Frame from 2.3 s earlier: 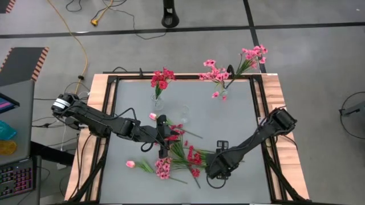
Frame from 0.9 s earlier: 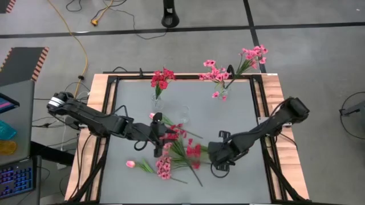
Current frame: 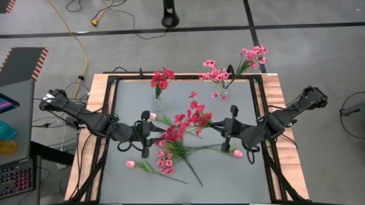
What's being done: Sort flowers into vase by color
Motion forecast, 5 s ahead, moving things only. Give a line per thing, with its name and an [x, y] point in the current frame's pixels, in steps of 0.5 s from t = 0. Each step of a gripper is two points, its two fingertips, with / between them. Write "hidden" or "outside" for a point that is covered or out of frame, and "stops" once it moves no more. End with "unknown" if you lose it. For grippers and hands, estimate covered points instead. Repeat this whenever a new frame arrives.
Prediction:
red flower bunch: [198, 118] [191, 124] [185, 122] [177, 125] [174, 126] [176, 117] [153, 98] [147, 86] [150, 79] [151, 76] [152, 82]
robot's left gripper: [166, 132]/[166, 138] [181, 132]/[182, 139] [187, 125]/[188, 131] [188, 123]/[189, 130] [188, 127]/[188, 127] [186, 126]/[186, 126] [170, 111]/[170, 111] [154, 89]/[154, 89] [155, 85]/[155, 85] [157, 86]/[158, 87] [156, 87]/[159, 90]
robot's right gripper: [209, 125]/[210, 124] [200, 124]/[200, 123] [192, 125]/[192, 124] [183, 127]/[183, 126] [182, 128]/[183, 126] [183, 122]/[184, 115] [193, 117]/[196, 107] stops

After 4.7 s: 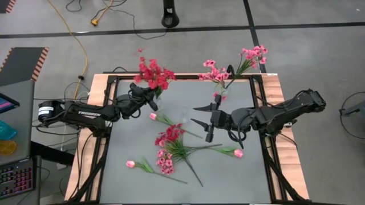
pink flower bunch: [176, 158] [176, 158] [176, 158] [176, 158] [176, 158] [176, 158] [176, 158] [176, 158] [176, 157] [176, 153] [174, 146]
robot's left gripper: [157, 86]/[158, 87] [153, 89]/[158, 93] [143, 91]/[148, 96] [145, 108]/[147, 114] stops
robot's right gripper: [191, 118]/[194, 108] [191, 118]/[194, 108] [192, 120]/[195, 110] [197, 135]/[198, 127] [201, 144]/[202, 136] [194, 151]/[193, 143] [194, 153]/[193, 146] [193, 152]/[192, 146] [191, 151]/[191, 148] [191, 150]/[191, 150] [191, 141]/[191, 141]

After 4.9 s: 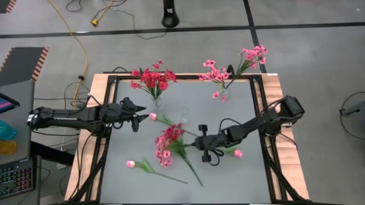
pink flower bunch: [175, 148] [174, 136] [193, 114] [221, 96] [236, 79] [238, 64] [235, 59] [236, 57] [232, 65] [227, 75] [223, 84]
robot's left gripper: [146, 109]/[149, 115] [149, 105]/[151, 112] [149, 107]/[151, 114] [149, 106]/[151, 113] [152, 107]/[155, 114] [158, 107]/[161, 115] [161, 109]/[164, 115] [161, 108]/[164, 114] [172, 100]/[174, 108] [207, 86]/[211, 96] [225, 84]/[229, 93]
robot's right gripper: [192, 144]/[192, 144] [192, 133]/[192, 133] [212, 118]/[212, 118] [229, 103]/[229, 103] [244, 84]/[244, 84] [237, 73]/[237, 73] [234, 70]/[234, 70] [235, 67]/[235, 67] [233, 75]/[233, 75] [227, 85]/[227, 85] [225, 90]/[225, 90]

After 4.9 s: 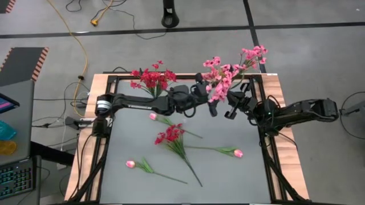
pink flower bunch: [223, 84] [223, 84] [225, 85] [228, 90] [231, 93] [233, 93] [239, 86] [244, 77] [242, 70] [241, 72] [240, 77]
robot's left gripper: [223, 84]/[227, 93] [226, 87]/[228, 90] [227, 90]/[227, 90] [226, 95]/[226, 95] [225, 98]/[225, 98] [225, 96]/[226, 99] [221, 92]/[222, 98] [212, 103]/[213, 108] [210, 117]/[210, 120] [209, 121]/[209, 124] [197, 120]/[198, 124]
robot's right gripper: [225, 90]/[225, 90] [224, 91]/[225, 90] [223, 92]/[223, 91] [219, 96]/[222, 90] [217, 98]/[219, 93] [219, 95]/[219, 94] [230, 85]/[230, 85] [239, 74]/[239, 73] [233, 71]/[233, 71] [230, 72]/[232, 71] [227, 77]/[233, 74]

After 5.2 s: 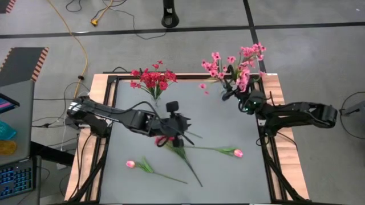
pink flower bunch: [239, 79] [228, 87] [221, 96] [223, 93] [229, 84] stops
pink flower bunch: [214, 73] [213, 75] [210, 86] [212, 86] [218, 79] stops
pink flower bunch: [246, 61] [246, 64] [247, 79] [249, 79] [252, 67] stops
robot's left gripper: [190, 120]/[190, 124] [169, 121]/[170, 124] [164, 132]/[165, 135] [164, 130]/[165, 133] [164, 130]/[165, 133] [164, 130]/[165, 133] [164, 131]/[165, 134] [164, 134]/[165, 137] [158, 152]/[158, 156] [147, 163]/[149, 167] [147, 161]/[147, 168]
robot's right gripper: [225, 79]/[231, 76] [221, 89]/[227, 85] [219, 97]/[225, 92] [225, 90]/[231, 85] [226, 88]/[232, 84] [230, 91]/[236, 87] [230, 103]/[235, 98] [229, 118]/[232, 113] [227, 128]/[229, 122] [218, 140]/[218, 133] [210, 146]/[210, 139]

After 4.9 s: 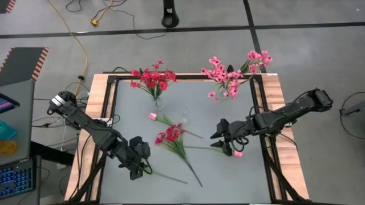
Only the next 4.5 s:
pink tulip: [151, 170] [151, 170] [152, 169] [153, 164] [164, 152] [177, 145] [189, 140] [199, 135] [198, 133] [197, 126]
robot's left gripper: [147, 159]/[148, 166] [146, 163]/[145, 171] [146, 163]/[146, 169] [148, 165]/[148, 165] [155, 148]/[155, 148] [175, 132]/[175, 132] [192, 130]/[192, 130] [194, 128]/[194, 128] [196, 127]/[195, 128] [194, 123]/[193, 126]
robot's right gripper: [210, 146]/[210, 138] [208, 147]/[209, 140] [207, 147]/[207, 140] [205, 146]/[205, 139] [200, 141]/[199, 134] [199, 141]/[198, 135] [200, 144]/[199, 138] [201, 144]/[200, 141] [200, 142]/[200, 142] [198, 134]/[198, 134]

